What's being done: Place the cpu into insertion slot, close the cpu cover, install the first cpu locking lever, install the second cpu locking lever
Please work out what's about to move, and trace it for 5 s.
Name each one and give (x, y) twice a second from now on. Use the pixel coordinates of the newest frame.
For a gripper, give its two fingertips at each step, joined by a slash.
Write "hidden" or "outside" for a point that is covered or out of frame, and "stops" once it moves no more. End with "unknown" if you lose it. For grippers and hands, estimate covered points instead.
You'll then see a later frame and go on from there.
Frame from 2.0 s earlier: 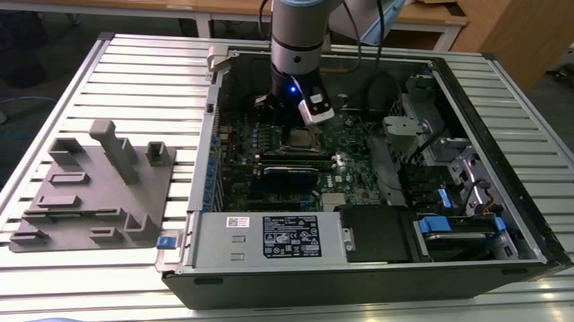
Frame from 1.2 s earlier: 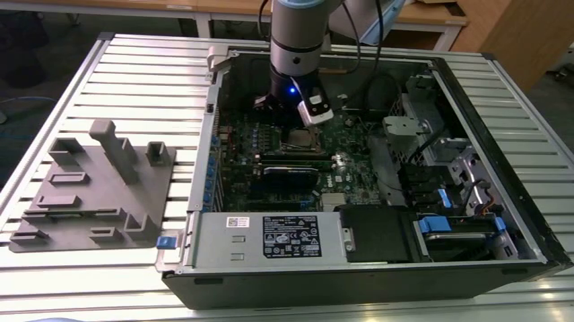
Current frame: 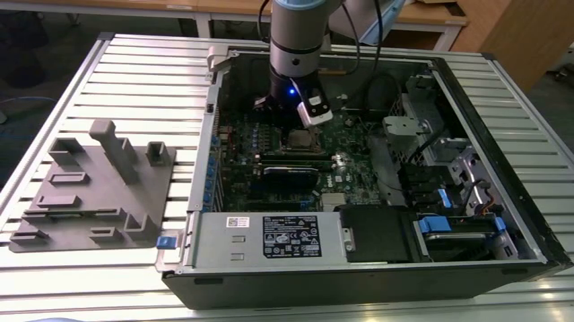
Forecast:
gripper: (286, 143)/(285, 143) (285, 143)/(285, 143) (285, 143)/(285, 143) (285, 142)/(285, 142) (286, 141)/(285, 141) (286, 139)/(286, 139) (286, 139)/(286, 139) (288, 139)/(287, 139) (289, 139)/(289, 139) (293, 139)/(293, 139) (298, 139)/(298, 139)

